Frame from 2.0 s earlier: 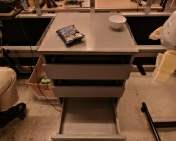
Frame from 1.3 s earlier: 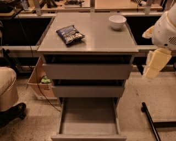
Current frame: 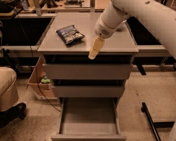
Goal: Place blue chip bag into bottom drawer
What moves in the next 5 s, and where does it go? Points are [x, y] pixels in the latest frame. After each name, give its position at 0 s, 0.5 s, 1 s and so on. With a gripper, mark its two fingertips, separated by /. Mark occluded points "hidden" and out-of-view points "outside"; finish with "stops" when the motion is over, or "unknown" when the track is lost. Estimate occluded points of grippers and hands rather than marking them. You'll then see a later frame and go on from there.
blue chip bag: [70, 35] [70, 35] [70, 35] [70, 35] [70, 35] [69, 34] [68, 34] [69, 33] [77, 34] [86, 34] [90, 37]
gripper: [91, 58]/[96, 29] [83, 55]/[89, 28] [79, 51]/[85, 28] [77, 47]/[84, 26] [74, 44]/[83, 26] [71, 43]/[80, 28] [70, 41]/[73, 34] [71, 40]/[74, 34] [79, 40]/[82, 34] [89, 40]/[92, 33] [93, 44]/[97, 36]

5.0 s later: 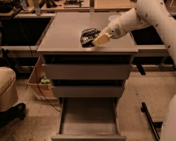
blue chip bag: [90, 37] [89, 39] [87, 44] [94, 57] [98, 74] [99, 85] [99, 88] [100, 104] [102, 116] [102, 119] [100, 121]
gripper: [93, 44]/[97, 36] [92, 45]/[96, 37] [91, 50]/[94, 42] [98, 63]/[101, 55] [104, 80]/[106, 69] [105, 91]/[107, 80] [105, 94]/[106, 84] [105, 111]/[106, 101] [106, 123]/[107, 114] [105, 126]/[106, 118] [103, 127]/[105, 119]

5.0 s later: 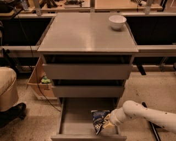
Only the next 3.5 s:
blue chip bag: [100, 121] [98, 122] [96, 122] [94, 121] [93, 120] [91, 119] stops
gripper: [103, 127]/[105, 119] [101, 128]/[102, 121] [98, 127]/[99, 120] [96, 126]/[97, 120] [94, 125]/[95, 119] [93, 127]/[94, 117] [94, 134]/[96, 112] [100, 135]/[101, 112]

